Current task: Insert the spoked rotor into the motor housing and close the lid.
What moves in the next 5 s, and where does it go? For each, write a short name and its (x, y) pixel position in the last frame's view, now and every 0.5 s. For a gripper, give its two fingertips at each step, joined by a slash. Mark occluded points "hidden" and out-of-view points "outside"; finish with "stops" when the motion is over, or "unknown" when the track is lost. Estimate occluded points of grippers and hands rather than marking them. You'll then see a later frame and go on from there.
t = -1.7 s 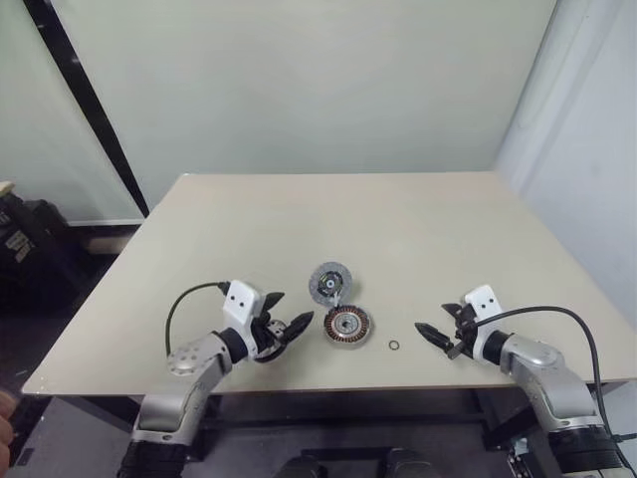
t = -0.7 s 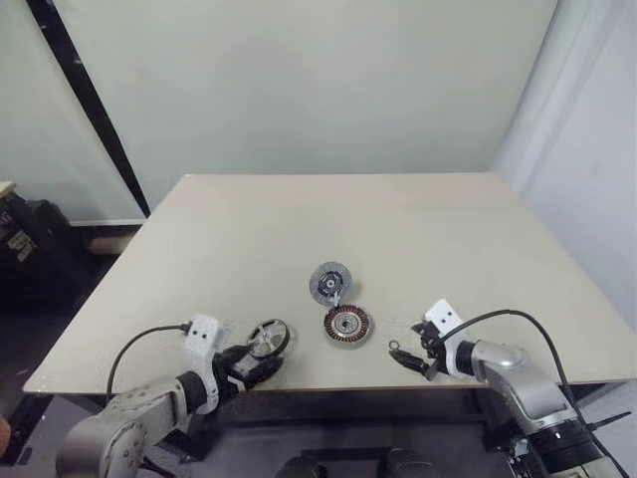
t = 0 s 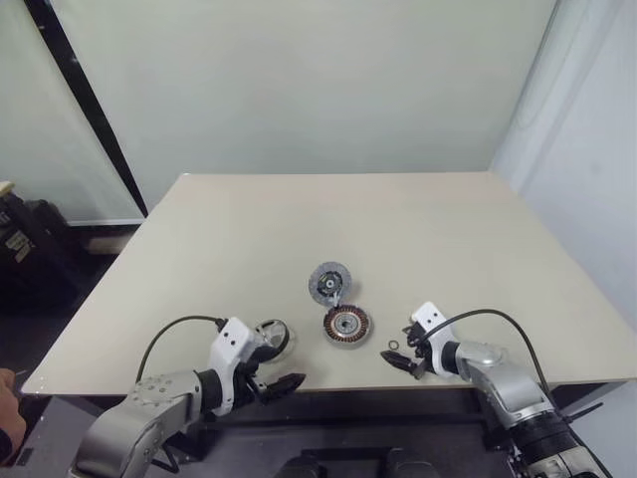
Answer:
small metal ring washer: (394, 345) (387, 333) (379, 322) (340, 314) (342, 321) stops
left gripper: (279, 350)/(306, 374) (278, 345)/(305, 369) (277, 340)/(304, 364) (276, 334)/(303, 359) (274, 336)/(301, 360) (272, 337)/(300, 361) (272, 337)/(300, 361) (272, 335)/(299, 359) (271, 334)/(299, 358) (274, 321)/(303, 342) (266, 303)/(298, 322)
right gripper: (380, 353)/(402, 330) (378, 338)/(391, 324) (376, 323)/(379, 319) (337, 315)/(340, 311) (339, 322)/(342, 318) (340, 324)/(343, 320) (340, 325)/(343, 321) (335, 327)/(345, 316) (328, 332)/(349, 310) (340, 313)/(350, 302) (347, 312)/(351, 306)

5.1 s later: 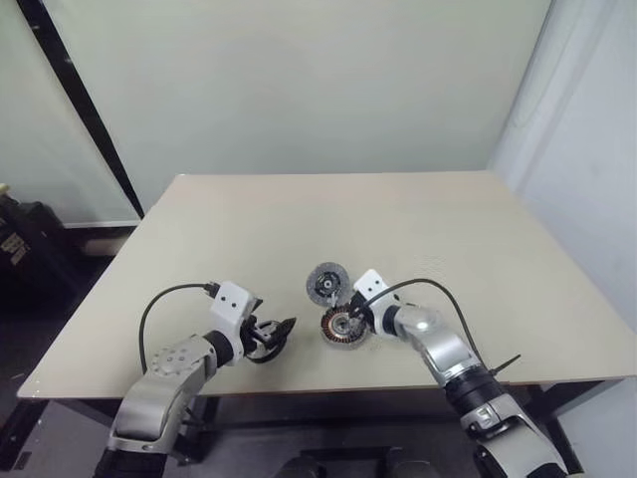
left gripper: (264, 300)/(297, 318) (262, 302)/(295, 320) (260, 305)/(293, 322) (261, 303)/(295, 320) (263, 302)/(296, 319) (263, 303)/(296, 320) (263, 304)/(296, 321) (262, 306)/(296, 323) (254, 317)/(288, 330) (244, 352)/(272, 347) (265, 351)/(276, 350)
right gripper: (347, 314)/(351, 308) (344, 315)/(348, 310) (341, 317)/(345, 312) (345, 319)/(349, 314) (342, 318)/(346, 314) (341, 322)/(345, 317) (340, 325)/(344, 321) (347, 318)/(351, 314) (348, 321)/(358, 307) (343, 335)/(363, 303) (344, 341)/(362, 306)

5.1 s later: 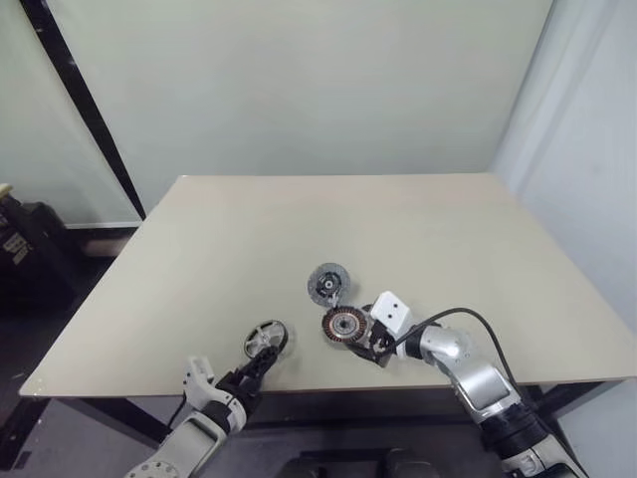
spoked rotor: (268, 340) (269, 339) (296, 327) (329, 312) (344, 312) (344, 317) (344, 321) (344, 324) stops
left gripper: (269, 348)/(277, 350) (270, 342)/(275, 346) (294, 331)/(298, 336) (323, 319)/(328, 324) (339, 318)/(343, 324) (340, 321)/(344, 327) (340, 319)/(345, 327) (338, 318)/(344, 324) (304, 314)/(321, 316) (264, 309)/(296, 313) (264, 312)/(296, 318)
right gripper: (344, 343)/(362, 307) (347, 343)/(365, 308) (355, 345)/(375, 311) (365, 348)/(387, 316) (371, 348)/(393, 318) (372, 348)/(394, 318) (373, 347)/(396, 317) (375, 342)/(399, 315) (363, 320)/(386, 303) (333, 320)/(345, 308) (339, 327)/(351, 310)

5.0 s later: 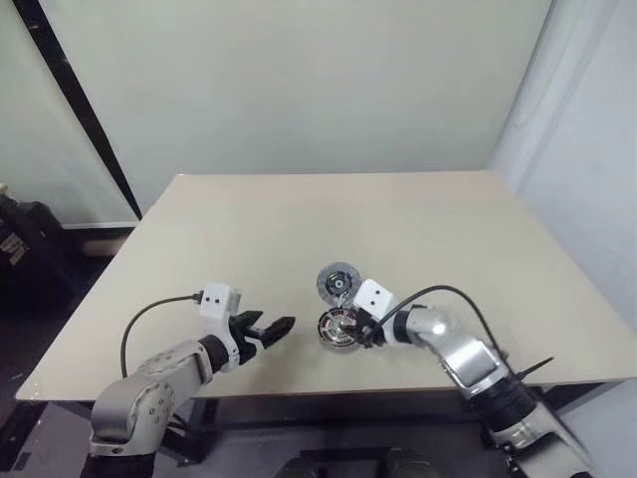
spoked rotor: (339, 327) (339, 327) (339, 327) (337, 327) (324, 337) (321, 338) (316, 339) stops
motor housing with copper coils: (339, 330) (339, 330) (339, 330) (338, 330) (325, 339) (322, 341) (317, 342) stops
round grey motor lid: (337, 283) (337, 283) (337, 283) (337, 283) (345, 296) (353, 301) (342, 303) stops
left gripper: (264, 312)/(296, 318) (267, 330)/(296, 348) (270, 333)/(299, 354) (268, 330)/(298, 350) (253, 322)/(285, 338) (245, 316)/(278, 332) (245, 313)/(277, 329) (250, 308)/(282, 326) (250, 309)/(282, 327) stops
right gripper: (339, 327)/(351, 310) (353, 367)/(377, 330) (347, 367)/(366, 318) (342, 358)/(359, 317) (316, 356)/(334, 323) (306, 347)/(334, 326) (294, 354)/(323, 329) (271, 361)/(289, 328) (322, 375)/(331, 324) (313, 365)/(323, 323) (303, 363)/(318, 326)

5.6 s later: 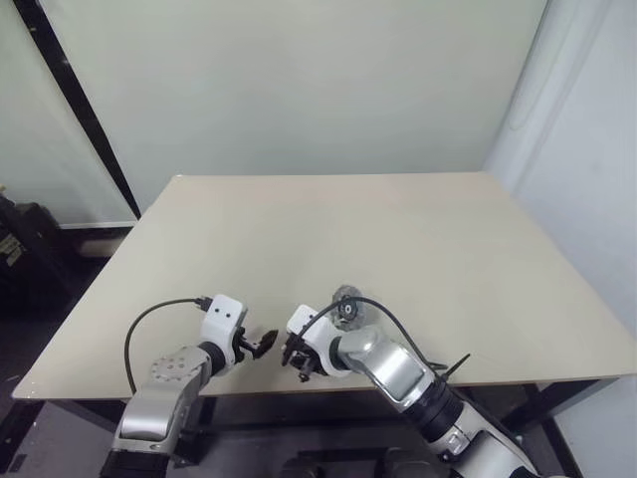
round grey motor lid: (347, 307) (345, 308) (339, 313) (316, 332) (312, 336) stops
left gripper: (247, 312)/(279, 330) (252, 319)/(283, 335) (256, 324)/(284, 337) (261, 327)/(275, 330) (262, 330)/(273, 331) (260, 335)/(271, 336) (258, 347)/(269, 349) (257, 350)/(267, 352) (257, 346)/(268, 348) (261, 342)/(272, 344) (267, 337)/(277, 339)
right gripper: (291, 360)/(312, 330) (348, 302)/(371, 285) (373, 285)/(396, 274) (323, 321)/(338, 310) (318, 328)/(331, 302) (321, 338)/(331, 306) (311, 345)/(319, 314) (304, 346)/(314, 317) stops

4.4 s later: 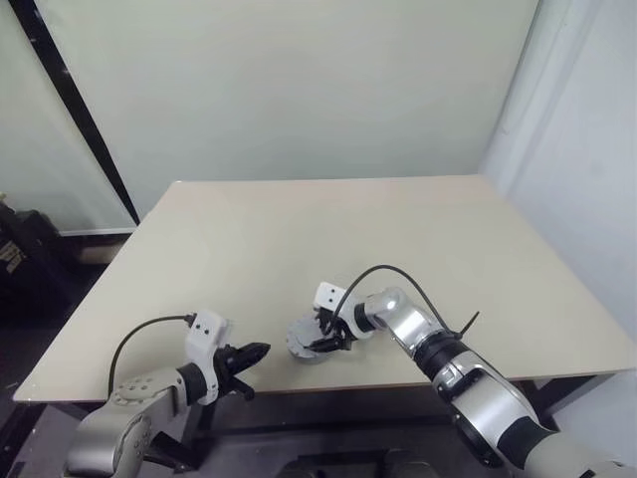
motor housing with copper coils: (311, 343) (311, 343) (312, 343) (316, 344) (316, 344) (316, 345) (316, 346) (314, 347) (302, 350) (298, 350) (293, 349)
round grey motor lid: (311, 338) (312, 338) (313, 338) (316, 338) (316, 338) (316, 339) (316, 340) (314, 341) (301, 342) (298, 341) (292, 341)
left gripper: (260, 344)/(271, 346) (265, 338)/(276, 340) (276, 335)/(287, 337) (291, 338)/(302, 341) (290, 336)/(301, 340) (289, 335)/(300, 338) (289, 334)/(300, 338) (287, 334)/(298, 338) (276, 334)/(286, 337) (272, 325)/(282, 326) (259, 320)/(265, 323)
right gripper: (305, 347)/(315, 318) (305, 347)/(315, 318) (306, 347)/(316, 318) (311, 347)/(318, 318) (326, 342)/(323, 317) (341, 337)/(328, 316) (336, 345)/(317, 325) (334, 346)/(318, 326) (320, 346)/(316, 338) (317, 346)/(314, 339) (312, 346)/(309, 340)

